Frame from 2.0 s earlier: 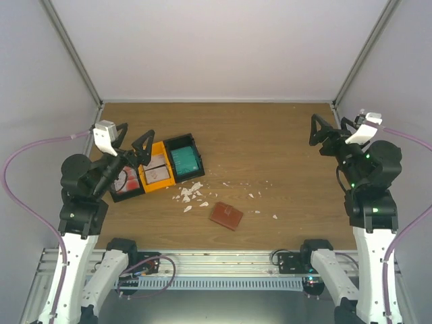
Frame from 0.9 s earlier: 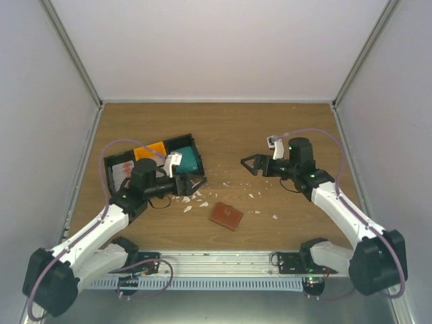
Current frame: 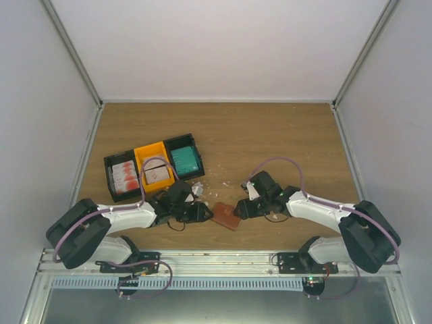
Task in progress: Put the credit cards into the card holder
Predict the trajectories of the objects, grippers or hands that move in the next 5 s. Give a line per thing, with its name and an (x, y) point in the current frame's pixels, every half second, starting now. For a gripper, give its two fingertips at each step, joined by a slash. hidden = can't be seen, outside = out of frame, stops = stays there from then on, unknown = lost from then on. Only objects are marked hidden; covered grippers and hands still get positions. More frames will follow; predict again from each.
brown leather card holder: (226, 216) (226, 216) (226, 217) (226, 213) (223, 176) (219, 149) (214, 151) (211, 155) (212, 157) (214, 158) (207, 147)
robot's left gripper: (205, 216)/(213, 215) (208, 214)/(214, 213) (212, 212)/(217, 212) (210, 211)/(217, 211) (198, 181)/(214, 181) (190, 151)/(204, 145) (196, 157)/(206, 145) (199, 160)/(205, 145) (203, 158)/(205, 152) (204, 154)/(205, 153) (195, 138)/(195, 137)
robot's right gripper: (234, 213)/(245, 211) (234, 216)/(244, 215) (231, 217)/(238, 217) (231, 212)/(233, 212) (231, 174)/(232, 174) (230, 153)/(231, 151) (225, 155)/(225, 152) (222, 159)/(222, 156) (220, 157)/(220, 154) (224, 173)/(230, 151) (224, 152)/(233, 149)

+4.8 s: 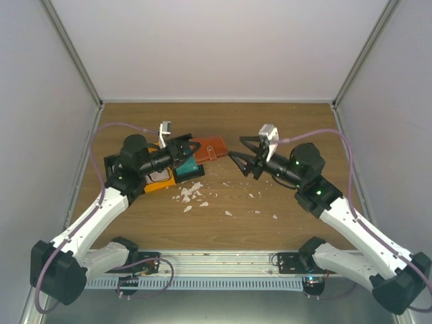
brown leather card holder: (209, 150) (206, 143) (207, 140) (210, 147) (210, 170) (212, 177) (208, 173) stops
robot's left gripper: (199, 146)/(199, 145) (194, 137)/(194, 136) (192, 138)/(192, 137) (182, 139)/(192, 139) (200, 166)/(203, 172) (204, 175)/(205, 176) (202, 169)/(202, 169) stops
robot's right gripper: (229, 153)/(240, 139) (211, 151)/(213, 151) (217, 139)/(217, 140) (224, 144)/(224, 144) (223, 170)/(223, 169) (222, 172)/(222, 172) (215, 165)/(225, 162) (203, 168)/(217, 164) (221, 172)/(231, 170) (219, 171)/(230, 169) (216, 172)/(219, 172)

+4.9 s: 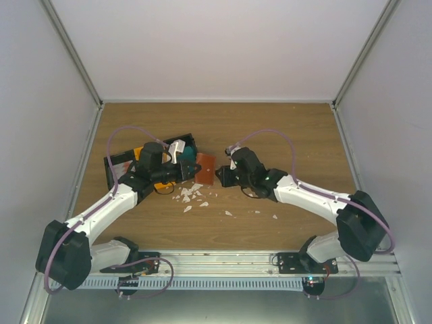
brown leather card holder: (205, 169) (208, 182) (215, 190) (212, 192) (217, 193) (221, 193) (222, 193) stops
robot's left gripper: (199, 167)/(200, 167) (197, 176)/(202, 175) (194, 193)/(205, 191) (195, 186)/(205, 184) (203, 193)/(211, 192) (211, 191)/(217, 190) (207, 191)/(216, 190) (212, 195)/(219, 194) (224, 193)/(232, 193) (232, 194)/(240, 195) (230, 199)/(236, 200)
robot's right gripper: (216, 172)/(220, 172) (219, 173)/(220, 173) (228, 188)/(229, 188) (222, 186)/(223, 186) (239, 188)/(240, 188) (244, 188)/(246, 188) (246, 191)/(247, 191) (245, 191)/(246, 190) (243, 189)/(250, 188) (247, 179)/(254, 179) (240, 185)/(242, 185)

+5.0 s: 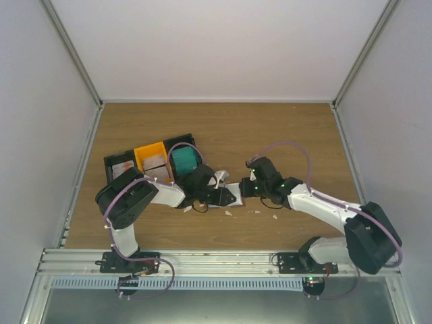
teal credit card: (184, 160) (184, 160) (184, 160) (184, 160) (184, 160) (184, 160) (184, 161) (184, 161) (185, 163) (187, 167) (187, 168)
robot's left gripper: (230, 199)/(236, 200) (228, 194)/(234, 195) (210, 192)/(217, 192) (184, 163)/(198, 162) (187, 151)/(200, 156) (184, 154)/(192, 161) (185, 159)/(190, 166) (186, 163)/(189, 168) (188, 166)/(191, 171) stops
robot's right gripper: (240, 186)/(241, 186) (234, 196)/(237, 196) (224, 195)/(233, 192) (216, 199)/(230, 193) (217, 198)/(231, 192) (219, 197)/(231, 191) (216, 194)/(228, 188) (214, 191)/(226, 186) (213, 190)/(224, 184) (212, 188)/(223, 183) (209, 188)/(220, 183)

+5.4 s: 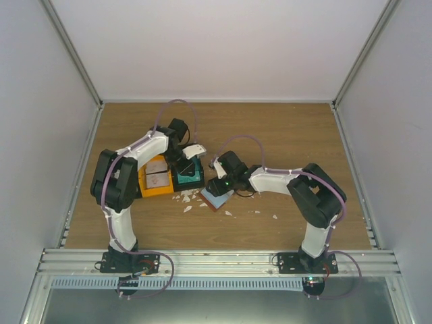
teal credit card: (188, 170) (190, 174) (190, 175) (190, 180) (190, 180) (190, 180) (190, 180) (190, 181) (190, 177) (187, 172) (192, 159)
robot's left gripper: (191, 172)/(194, 176) (193, 177)/(196, 181) (194, 179)/(197, 182) (192, 184)/(196, 187) (192, 188)/(196, 191) (192, 191)/(196, 195) (192, 189)/(198, 194) (195, 193)/(197, 195) (194, 183)/(195, 183) (188, 168)/(189, 169) (187, 151)/(187, 151)

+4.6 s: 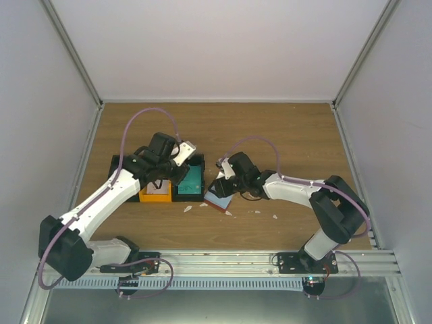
teal credit card: (186, 171) (193, 157) (202, 148) (206, 146) (210, 150) (219, 157) (230, 166) (231, 170) (230, 173) (218, 170) (216, 171)
black and orange three-bin card tray: (157, 178) (157, 178) (157, 178) (157, 178) (157, 178) (157, 178) (157, 178) (154, 172) (151, 165) stops
robot's left gripper: (186, 167)/(186, 168) (188, 147)/(189, 147) (195, 135)/(196, 135) (198, 137)/(198, 137) (193, 143)/(200, 143) (174, 184)/(197, 180) (166, 212)/(186, 209) (167, 198)/(183, 197) (171, 177)/(194, 176) (180, 190)/(199, 187) (188, 194)/(205, 190)
robot's right gripper: (208, 189)/(219, 185) (204, 178)/(211, 173) (212, 157)/(213, 155) (211, 154)/(210, 153) (210, 152)/(210, 152) (227, 165)/(227, 165) (233, 168)/(233, 168) (234, 175)/(235, 175) (232, 177)/(233, 176) (220, 169)/(221, 168) (217, 171)/(218, 170)

